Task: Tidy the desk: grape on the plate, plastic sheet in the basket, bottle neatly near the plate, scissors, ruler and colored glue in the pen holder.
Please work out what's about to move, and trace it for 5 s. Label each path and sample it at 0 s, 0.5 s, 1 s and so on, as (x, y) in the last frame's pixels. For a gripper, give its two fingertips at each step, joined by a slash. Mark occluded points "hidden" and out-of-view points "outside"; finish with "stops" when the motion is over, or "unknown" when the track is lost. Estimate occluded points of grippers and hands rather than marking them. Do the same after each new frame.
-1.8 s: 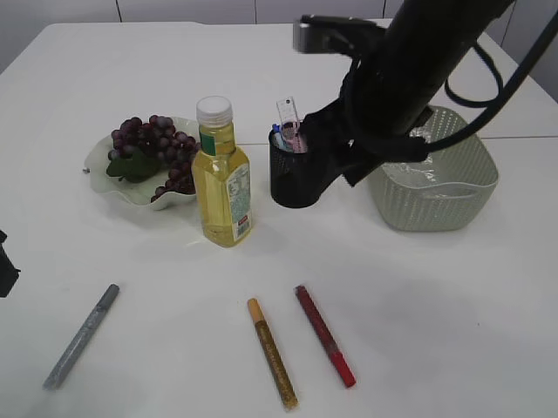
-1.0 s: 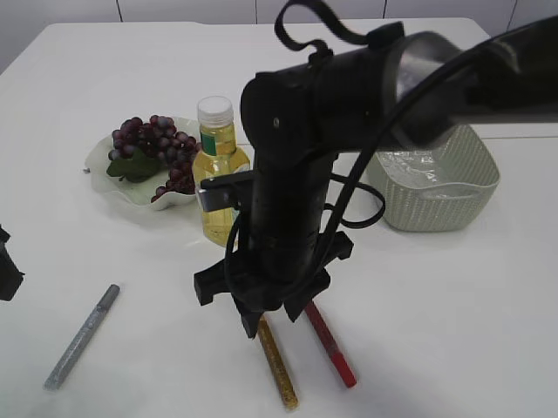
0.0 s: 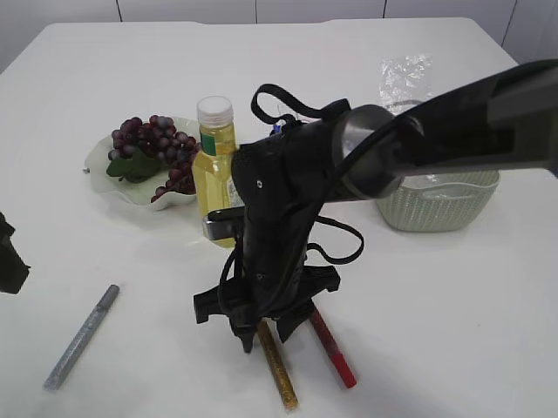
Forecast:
gold glitter glue pen: (272, 354) (274, 358) (275, 358) (278, 271) (299, 145) (316, 68) (319, 75) (314, 103) (308, 131) (302, 161) (302, 161)
robot's right gripper: (248, 345)/(279, 336) (267, 345)/(278, 341) (265, 350)/(271, 348) (255, 271)/(261, 270) (302, 118)/(305, 120) (316, 50)/(318, 50) (315, 77)/(318, 76) (310, 88)/(313, 87) (298, 104)/(308, 100) (299, 91)/(318, 89) (347, 87)/(371, 86)

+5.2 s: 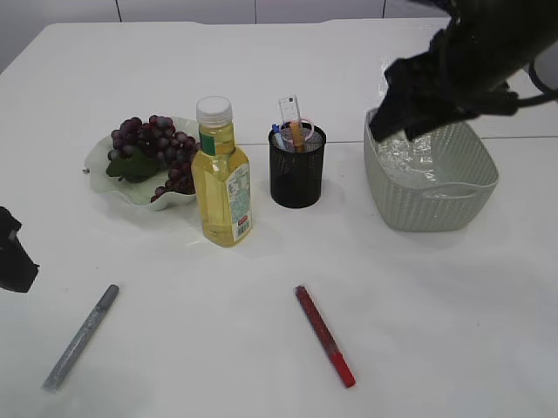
silver glitter glue pen: (82, 336) (82, 336) (82, 336) (82, 336) (82, 337) (82, 338) (83, 340) (111, 301) (166, 220) (250, 138) (298, 102)
robot's left gripper: outside/(27, 281) outside/(22, 267) (34, 302)/(73, 311) (62, 303)/(99, 309) (70, 315)/(107, 321) (74, 330)/(105, 335) (82, 336)/(89, 337) (115, 300)/(121, 302) (179, 218)/(185, 220) (257, 129)/(263, 130) (305, 96)/(311, 96)
robot's right gripper: (375, 132)/(402, 132) (458, 236)/(493, 233) (495, 243)/(534, 241) (489, 250)/(529, 247) (489, 250)/(529, 247) (490, 250)/(530, 247) (490, 250)/(530, 247) (490, 250)/(530, 247) (488, 246)/(528, 243) (487, 244)/(527, 241) (485, 240)/(525, 237)

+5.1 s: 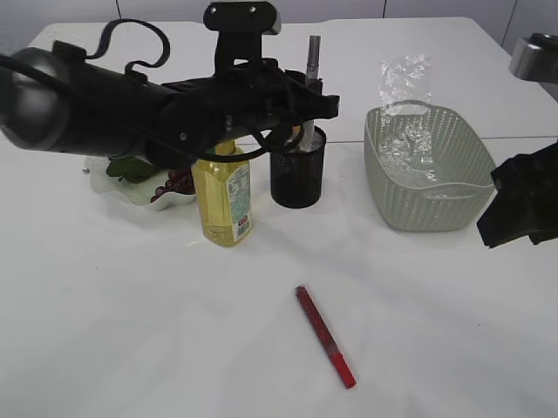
silver glitter glue pen: (310, 94) (325, 92) (327, 96) (322, 95) hidden hidden hidden (312, 155) stops
robot's left gripper: (314, 90)/(319, 91) (334, 86)/(339, 87) (335, 93)/(340, 94) (326, 76)/(332, 78) (325, 97)/(330, 98) (320, 107)/(333, 111) (315, 97)/(339, 103) (307, 22)/(335, 27) outside/(182, 2) outside outside
robot's right gripper: (484, 237)/(524, 235) (483, 235)/(523, 233) (483, 234)/(522, 232) (483, 234)/(522, 232) (482, 233)/(522, 230) (482, 232)/(521, 230) (482, 232)/(521, 229) (482, 232)/(521, 229) (488, 245)/(527, 241) (439, 259)/(478, 250) (400, 314)/(437, 297)

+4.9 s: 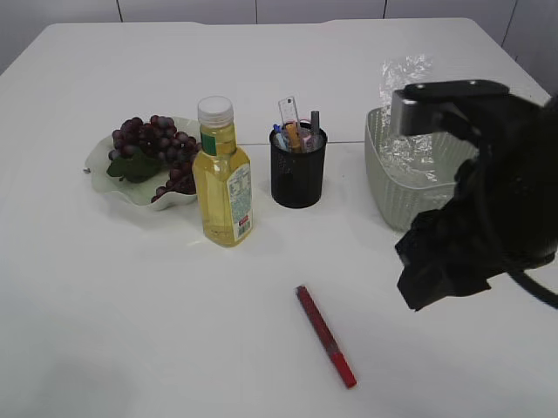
red glitter glue pen: (325, 336) (325, 336) (325, 336) (325, 336) (325, 336) (325, 336) (324, 338) (323, 325) (317, 279) (303, 231) (285, 183)
robot's right gripper: (409, 298)/(447, 283) (375, 351)/(410, 333) (336, 365)/(369, 348) (329, 387)/(361, 370) (328, 385)/(356, 371) (330, 388)/(357, 374) (340, 383)/(348, 379) (347, 385)/(354, 381) (341, 331)/(348, 326) (342, 293)/(349, 287) (323, 253)/(331, 248)

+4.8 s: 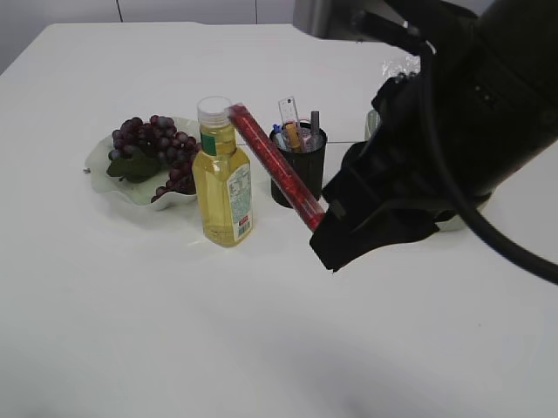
red glitter glue pen: (286, 182) (283, 186) (280, 191) (282, 193) (282, 208) (262, 208) (241, 208) (219, 212) (214, 221) (213, 228) hidden
robot's left gripper: outside outside outside/(1, 237) (50, 220)/(68, 251) (87, 169)/(100, 220) (113, 133)/(125, 190) (162, 136)/(166, 189) (203, 161)/(203, 213) (209, 172)/(208, 211) (208, 189)/(208, 206) (206, 194)/(206, 200)
robot's right gripper: (325, 253)/(333, 248) (320, 255)/(328, 250) (316, 258)/(324, 253) (317, 261)/(326, 256) (318, 276)/(327, 271) (290, 281)/(300, 277) (279, 282)/(289, 279) (234, 282)/(245, 280) (226, 282)/(238, 281) (220, 278)/(232, 277) (209, 271)/(229, 271)

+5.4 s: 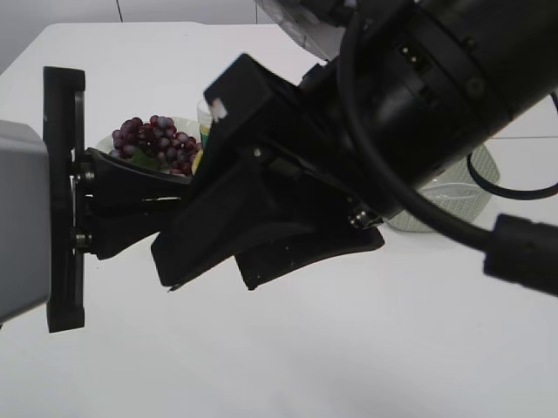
red glitter glue pen: hidden (209, 211) (234, 145) (260, 79) (296, 46) (333, 40) (342, 72) (336, 93) (331, 102) (325, 110) (322, 113)
robot's left gripper: (203, 193)/(203, 198) (199, 191)/(199, 197) (205, 185)/(205, 191) (251, 103)/(252, 108) (299, 55)/(301, 57) (343, 49)/(346, 50) (338, 77)/(341, 78) (330, 108)/(332, 110) (328, 102)/(330, 103) (325, 119)/(328, 120) (321, 120)/(325, 122)
robot's right gripper: (168, 269)/(236, 273) (285, 295)/(338, 269) (388, 257)/(438, 226) (427, 232)/(476, 198) (489, 314)/(536, 286) (468, 281)/(514, 259) (476, 297)/(523, 275) (475, 295)/(522, 274) stops

